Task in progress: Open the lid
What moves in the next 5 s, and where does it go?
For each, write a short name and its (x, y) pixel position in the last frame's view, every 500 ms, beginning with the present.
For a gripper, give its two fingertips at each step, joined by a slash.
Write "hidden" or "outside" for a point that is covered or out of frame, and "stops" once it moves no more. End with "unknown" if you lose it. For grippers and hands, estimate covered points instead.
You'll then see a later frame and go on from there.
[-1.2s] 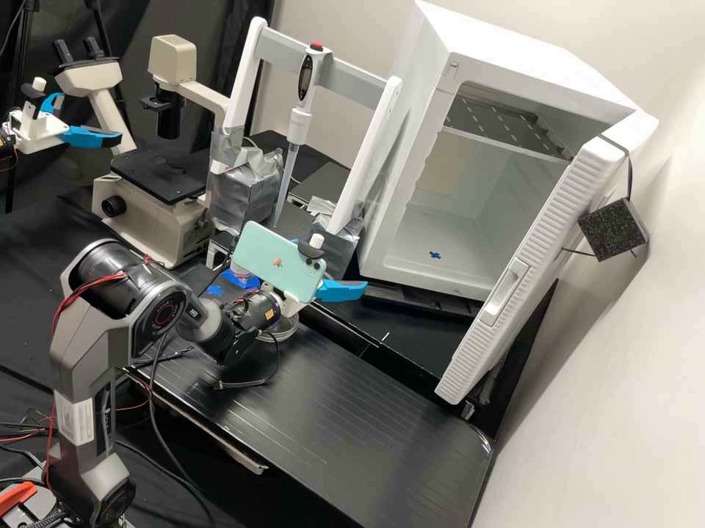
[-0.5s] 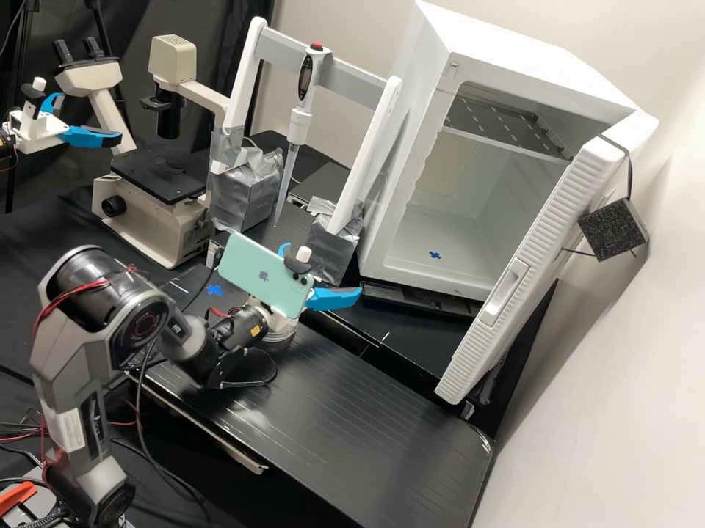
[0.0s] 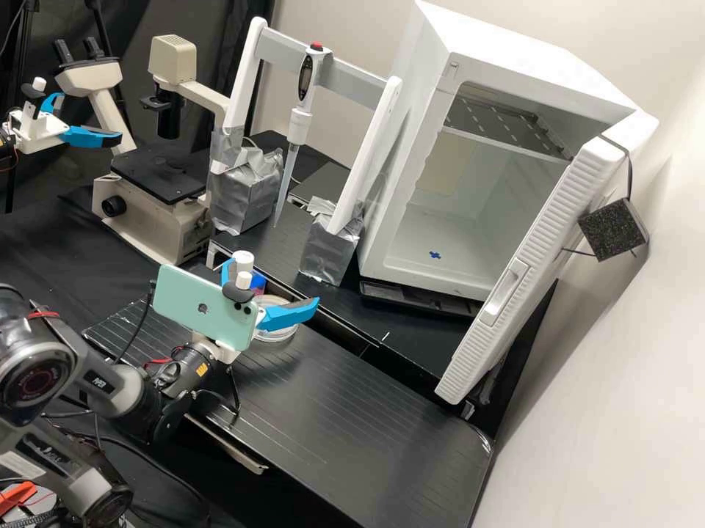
clear petri dish lid: (271, 315) (271, 315) (271, 315) (271, 315) (271, 315) (273, 315) (276, 315) (289, 320) (304, 327) (319, 333) (323, 349)
robot's right gripper: (311, 302)/(253, 272) (313, 317)/(254, 287) (317, 326)/(260, 295) (314, 326)/(256, 295) (307, 323)/(266, 302) (309, 328)/(269, 305) (309, 325)/(268, 302) (306, 323)/(265, 300) (302, 306)/(260, 284) (349, 355)/(314, 318) (357, 387)/(317, 336)

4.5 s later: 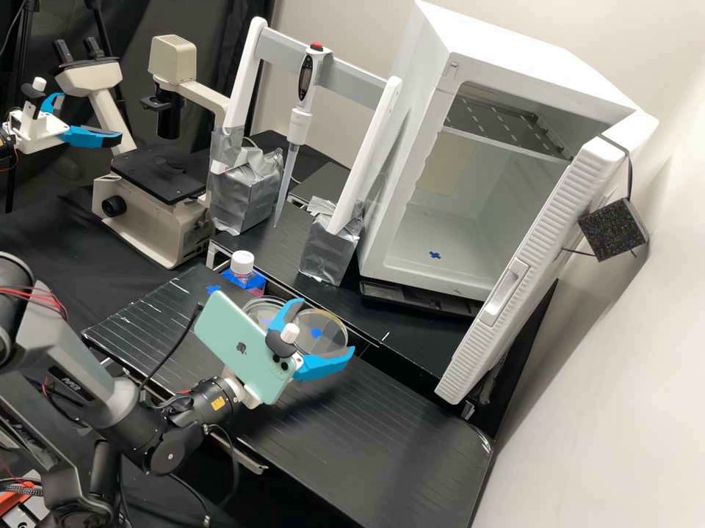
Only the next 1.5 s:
clear petri dish lid: (319, 333) (323, 349) (325, 359) (325, 359)
robot's right gripper: (349, 355)/(314, 318) (357, 387)/(317, 336) (357, 388)/(311, 334) (363, 364)/(316, 309)

